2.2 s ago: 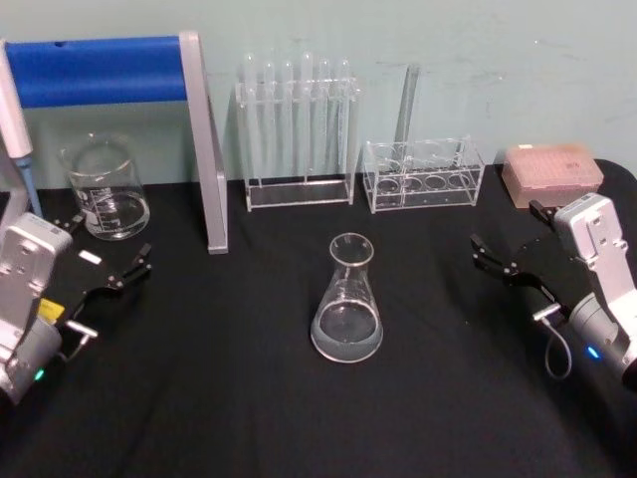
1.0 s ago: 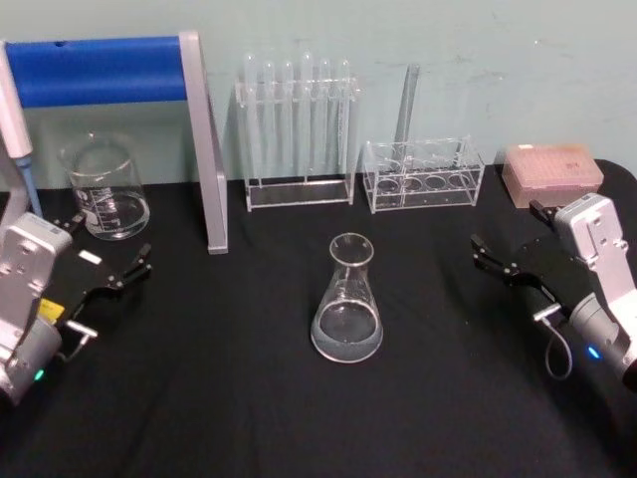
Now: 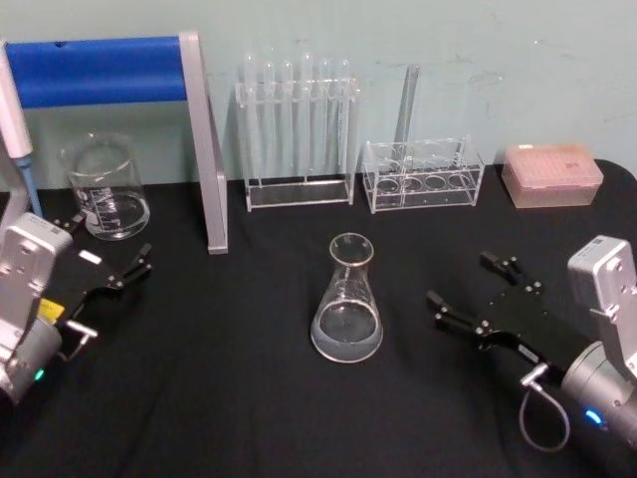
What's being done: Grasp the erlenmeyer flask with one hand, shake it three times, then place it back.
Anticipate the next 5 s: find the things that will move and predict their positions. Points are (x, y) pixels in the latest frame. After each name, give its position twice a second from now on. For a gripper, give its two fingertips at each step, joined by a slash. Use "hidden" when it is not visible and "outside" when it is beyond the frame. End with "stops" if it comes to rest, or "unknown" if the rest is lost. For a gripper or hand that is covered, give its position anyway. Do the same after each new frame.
glass erlenmeyer flask: (347, 303) (347, 303) (347, 303) (347, 303) (347, 303) (347, 303) (349, 302) (354, 294) (365, 271) (376, 252) (369, 257)
robot's right gripper: (432, 296)/(483, 257) (385, 306)/(433, 264) (349, 300)/(397, 258) (331, 283)/(379, 244) (322, 273)/(370, 236) (320, 276)/(368, 238) (326, 269)/(361, 242) (335, 262)/(356, 245) (353, 226)/(376, 208) (365, 207)/(390, 190) (362, 209)/(386, 193)

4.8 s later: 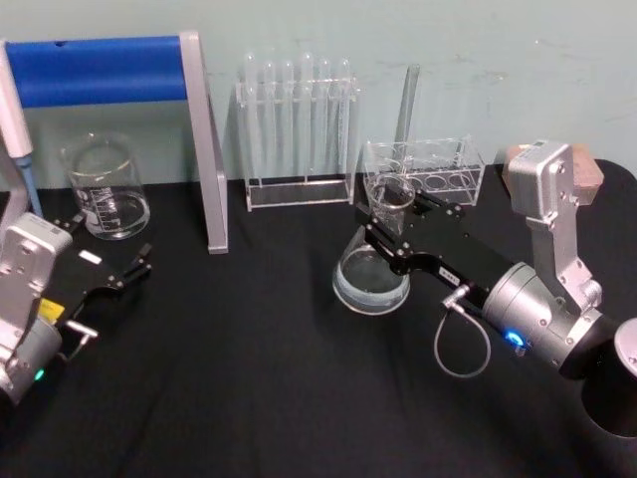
glass erlenmeyer flask: (376, 251) (357, 266) (313, 311) (318, 304) (389, 240) (445, 205) (435, 210) (386, 245) (351, 274) (361, 270) (406, 236)
robot's right gripper: (365, 207)/(389, 190) (342, 225)/(365, 206) (294, 272)/(316, 247) (301, 263)/(323, 239) (375, 193)/(400, 176) (442, 159)/(468, 146) (442, 161)/(468, 149) (368, 203)/(392, 185) (322, 247)/(344, 225) (340, 229)/(363, 208) (399, 185)/(424, 169)

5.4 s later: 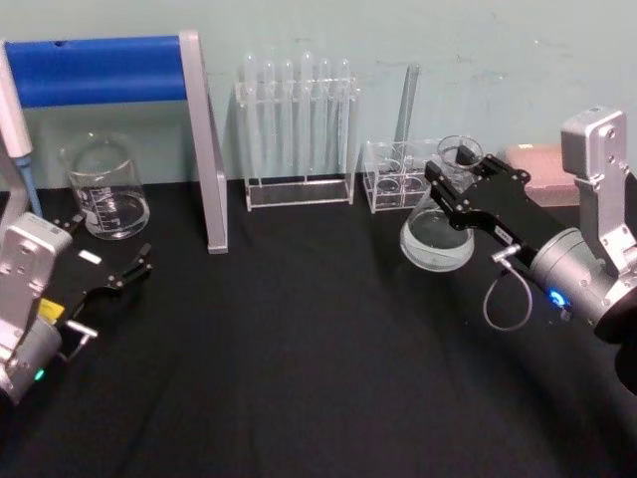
glass erlenmeyer flask: (443, 209) (435, 214) (377, 253) (346, 286) (328, 306) (358, 269) (405, 229) (437, 211) (431, 213) (409, 226) (384, 244)
robot's right gripper: (435, 166)/(461, 154) (426, 173)/(451, 160) (362, 211)/(386, 193) (322, 251)/(344, 229) (306, 272)/(328, 247) (342, 226)/(365, 206) (398, 183)/(423, 168) (431, 166)/(457, 153) (432, 167)/(457, 154) (392, 186)/(416, 171) (368, 205)/(392, 188)

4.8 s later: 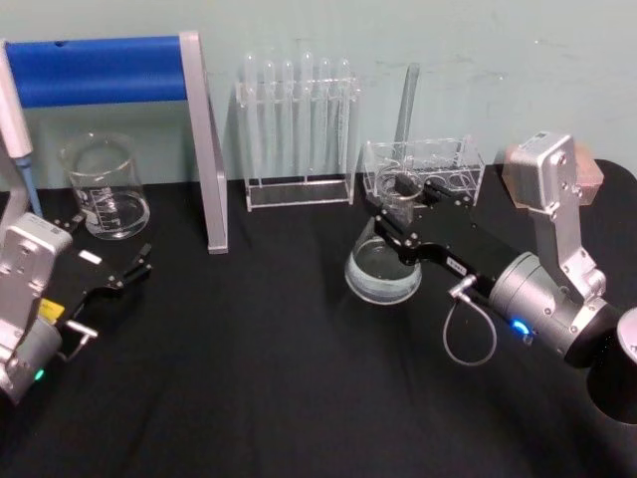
glass erlenmeyer flask: (387, 240) (379, 249) (377, 264) (375, 279) (372, 292) (370, 303) (369, 311) stops
robot's right gripper: (373, 200)/(397, 183) (365, 207)/(389, 189) (363, 216)/(386, 199) (359, 240)/(382, 223) (355, 255)/(377, 238) (352, 267)/(374, 250) (351, 274)/(373, 257) (351, 275)/(373, 258) (344, 281)/(380, 253) (339, 286)/(387, 249) (349, 298)/(397, 259)

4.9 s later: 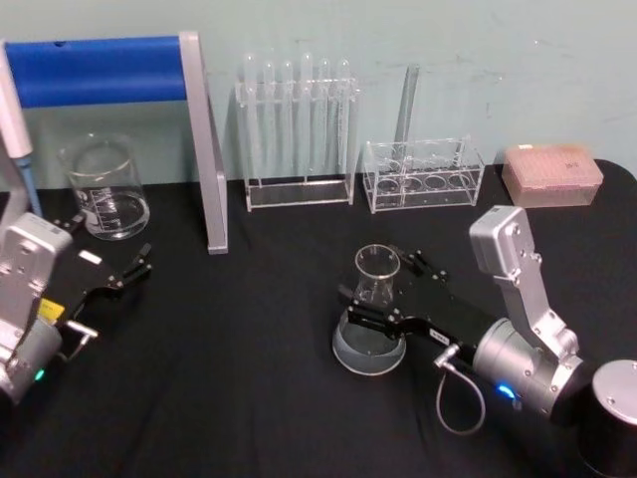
robot's right gripper: (346, 292)/(393, 253) (369, 322)/(416, 281) (410, 315)/(460, 278) (449, 254)/(505, 227) (446, 239)/(504, 211) stops

